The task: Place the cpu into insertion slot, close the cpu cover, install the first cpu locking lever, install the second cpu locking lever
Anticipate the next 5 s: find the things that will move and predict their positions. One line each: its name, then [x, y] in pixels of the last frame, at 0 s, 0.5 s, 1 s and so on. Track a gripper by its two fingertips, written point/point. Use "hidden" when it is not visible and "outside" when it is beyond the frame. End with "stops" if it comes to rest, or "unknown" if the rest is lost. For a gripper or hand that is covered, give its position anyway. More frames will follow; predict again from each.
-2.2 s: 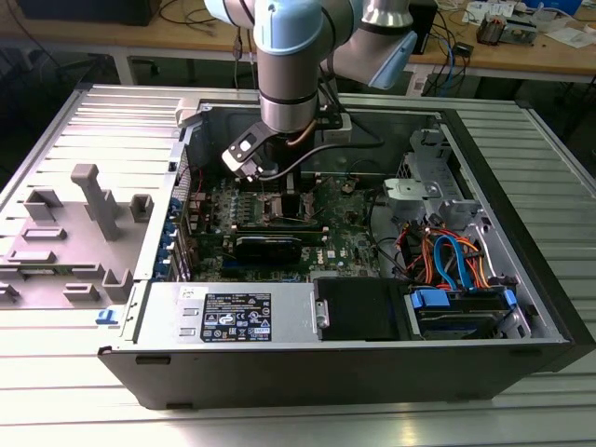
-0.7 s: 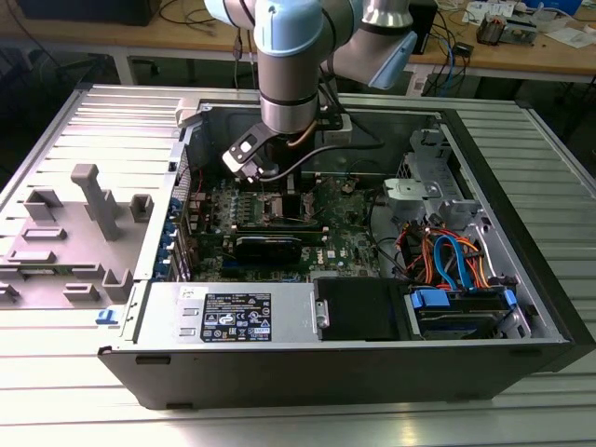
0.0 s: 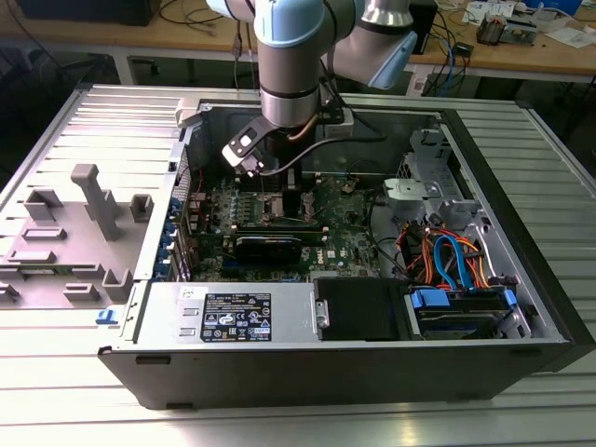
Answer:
gripper: [290, 216]/[289, 194] [291, 209]/[290, 188] [290, 202]/[290, 192] [290, 197]/[290, 197] [290, 197]/[290, 197] [290, 197]/[290, 197] [290, 197]/[290, 197] [290, 197]/[290, 197] [290, 194]/[290, 194] [291, 188]/[291, 188] [293, 188]/[293, 188]

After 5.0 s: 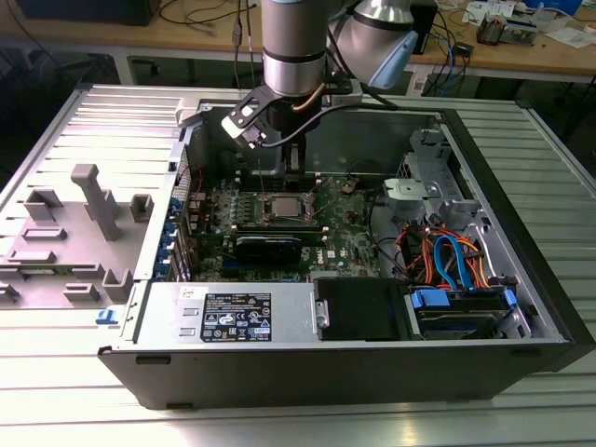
gripper: [293, 188]/[293, 188] [301, 188]/[301, 188] [303, 184]/[303, 184] [318, 185]/[318, 185] [330, 184]/[330, 184] [339, 182]/[339, 182] [349, 182]/[349, 182] stops

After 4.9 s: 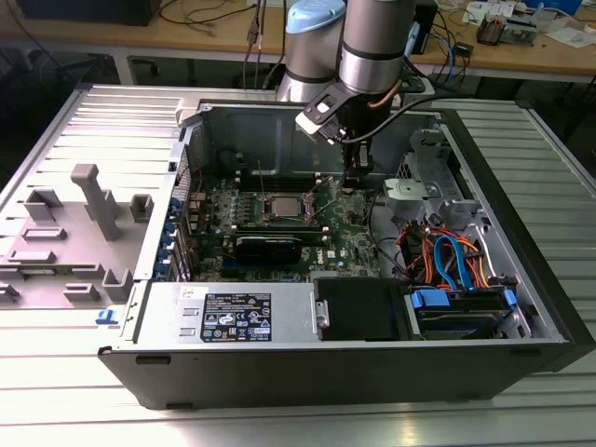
metal CPU locking lever: [323, 208] [323, 208] [323, 208] [323, 208] [322, 207] [321, 206] [319, 204] [318, 203] [316, 202] stops
gripper: [348, 186]/[348, 186] [348, 186]/[348, 186] [347, 187]/[347, 186] [346, 189]/[346, 188] [342, 189]/[342, 188] [339, 188]/[339, 188] [334, 188]/[334, 188] [331, 188]/[331, 188] [328, 188]/[328, 188] stops

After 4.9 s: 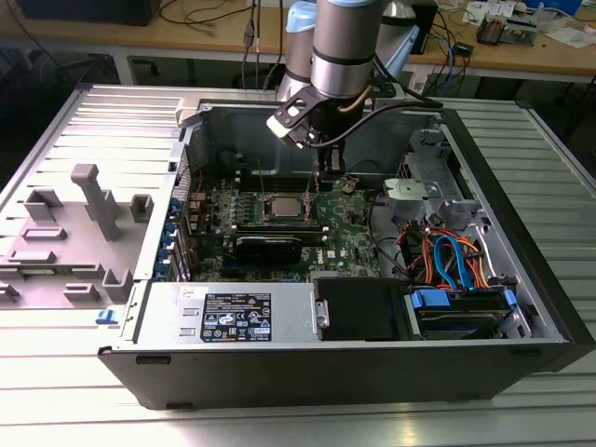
metal CPU socket cover: [307, 195] [307, 195] [307, 195] [306, 195] [302, 198] [297, 200] [292, 203] [288, 206] stops
gripper: [324, 189]/[324, 189] [323, 190]/[323, 189] [323, 190]/[323, 190] [321, 190]/[321, 190] [319, 190]/[319, 190] [317, 190]/[317, 190] [317, 190]/[316, 190] [316, 190]/[316, 190] [310, 191]/[310, 191] [300, 194]/[300, 194] [294, 197]/[294, 197]

